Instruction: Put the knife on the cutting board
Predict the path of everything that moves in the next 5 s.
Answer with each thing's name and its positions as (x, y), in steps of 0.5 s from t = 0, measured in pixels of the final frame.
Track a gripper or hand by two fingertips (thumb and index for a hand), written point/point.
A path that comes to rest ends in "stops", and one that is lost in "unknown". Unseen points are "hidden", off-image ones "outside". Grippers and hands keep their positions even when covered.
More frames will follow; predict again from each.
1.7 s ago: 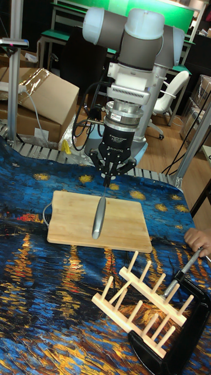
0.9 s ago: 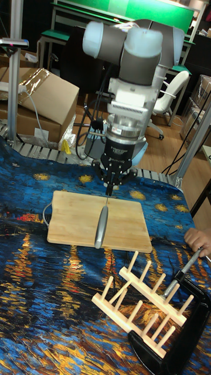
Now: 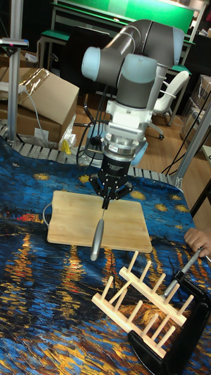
steel cleaver knife: (99, 234) (96, 238) (95, 240) (95, 243) (94, 244) (93, 246) (94, 251) (95, 256) (96, 260) stops
black two-finger gripper: (103, 209)/(106, 209) (101, 213)/(104, 213) (100, 215)/(103, 216) (100, 217)/(103, 218) (99, 219)/(102, 220) (98, 220)/(101, 221) (99, 222)/(104, 223) (101, 223)/(107, 225) (103, 225)/(110, 226) (101, 225)/(107, 226) (100, 225)/(105, 226)

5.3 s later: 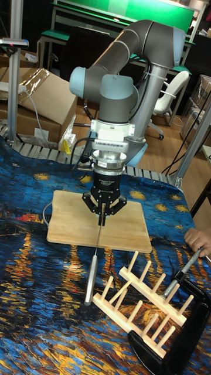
steel cleaver knife: (95, 260) (95, 260) (94, 260) (91, 258) (86, 254) (82, 251) stops
black two-finger gripper: (99, 225)/(104, 226) (99, 226)/(106, 226) (99, 227)/(108, 227) (93, 226)/(104, 227) (85, 226)/(96, 228) (80, 224)/(92, 227) (82, 221)/(94, 224) (84, 218)/(95, 220) (88, 212)/(98, 215) (93, 207)/(101, 209) (98, 201)/(103, 203)
human hand: (201, 256)/(195, 251) (201, 256)/(195, 251) (201, 256)/(195, 251) (201, 256)/(194, 251) (201, 256)/(194, 251) (202, 257)/(195, 252) (205, 260)/(198, 254) (208, 264)/(202, 257) stops

